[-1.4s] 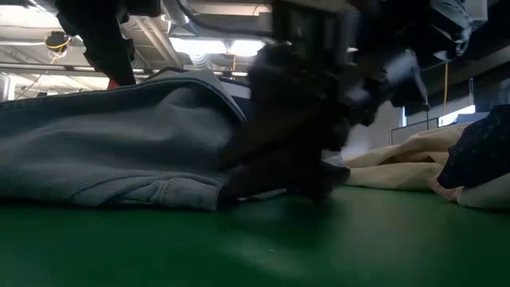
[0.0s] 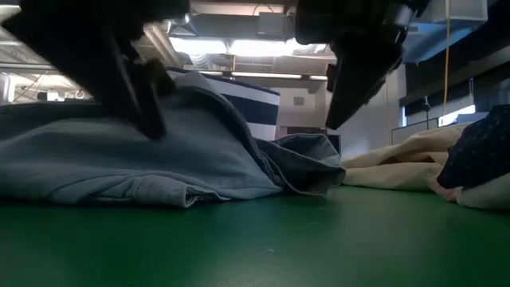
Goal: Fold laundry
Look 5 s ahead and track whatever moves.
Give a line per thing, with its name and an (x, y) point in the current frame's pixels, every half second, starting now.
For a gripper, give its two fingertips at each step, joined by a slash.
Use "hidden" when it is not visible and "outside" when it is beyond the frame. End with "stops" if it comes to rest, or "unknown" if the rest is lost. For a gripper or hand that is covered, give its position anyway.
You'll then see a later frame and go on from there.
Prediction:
light blue jeans: (143, 147) (143, 138) (143, 128) (149, 118) (147, 105) (140, 96) (149, 96) (158, 93) (172, 92) (171, 93) (159, 96)
left gripper: (158, 139)/(175, 96) (154, 99)/(167, 73) (150, 60)/(159, 51) outside outside outside outside outside outside outside outside
right gripper: (333, 130)/(327, 125) (328, 99)/(326, 94) (322, 68)/(325, 63) outside outside outside outside outside outside outside outside

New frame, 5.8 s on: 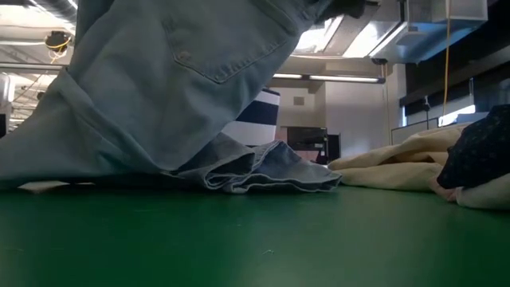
light blue jeans: (159, 97) (176, 93) (193, 89) (245, 91) (321, 96) (382, 100) stops
left gripper: outside outside outside outside outside outside outside outside (260, 36)/(249, 45) (256, 43)/(251, 57) (246, 29)/(245, 46)

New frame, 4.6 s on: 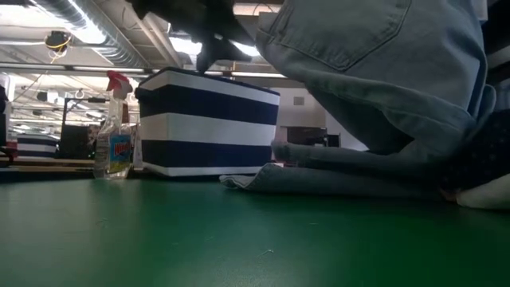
light blue jeans: (386, 100) (386, 100) (386, 100) (386, 100) (380, 101) (346, 106) (176, 85) (199, 99) (237, 102) (257, 101) (247, 109)
left gripper: (256, 44)/(251, 59) (244, 25)/(243, 42) (232, 29)/(251, 68) (266, 22)/(274, 44) (293, 16)/(293, 26) outside outside outside outside outside outside

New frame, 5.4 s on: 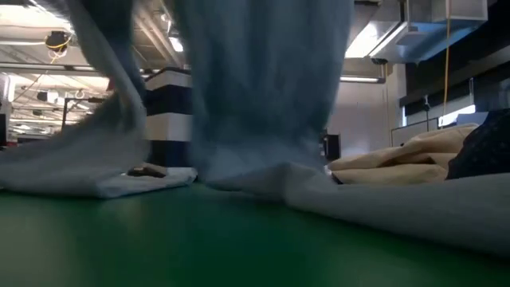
light blue jeans: (239, 116) (197, 126) (171, 132) (238, 122) (233, 129) (224, 141) (217, 147) (211, 151) stops
right gripper: outside outside outside outside outside outside outside (258, 24)/(264, 34) (250, 15)/(261, 34) (242, 6)/(259, 34) (241, 3)/(257, 33)

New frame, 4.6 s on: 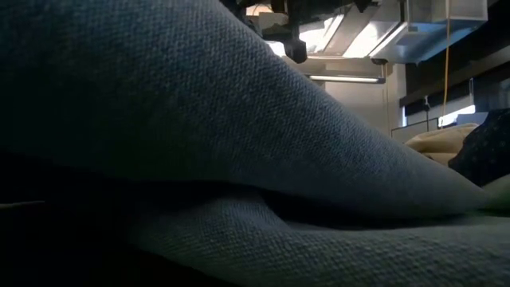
light blue jeans: (211, 151) (211, 151) (210, 152) (209, 153) (211, 149) (216, 141) (213, 132) (180, 128) (184, 128) (188, 128) (192, 128)

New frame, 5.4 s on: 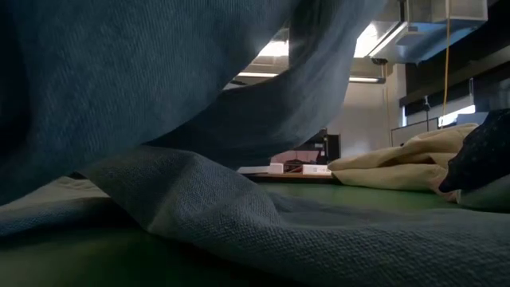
light blue jeans: (195, 128) (183, 128) (192, 128) (200, 128) (247, 142) (287, 157) (279, 159) (251, 169) (246, 173) (242, 176) (239, 177)
right gripper: outside outside outside outside outside outside outside (317, 61)/(323, 62) (322, 98)/(329, 100) (312, 98)/(320, 103) (288, 53)/(294, 63)

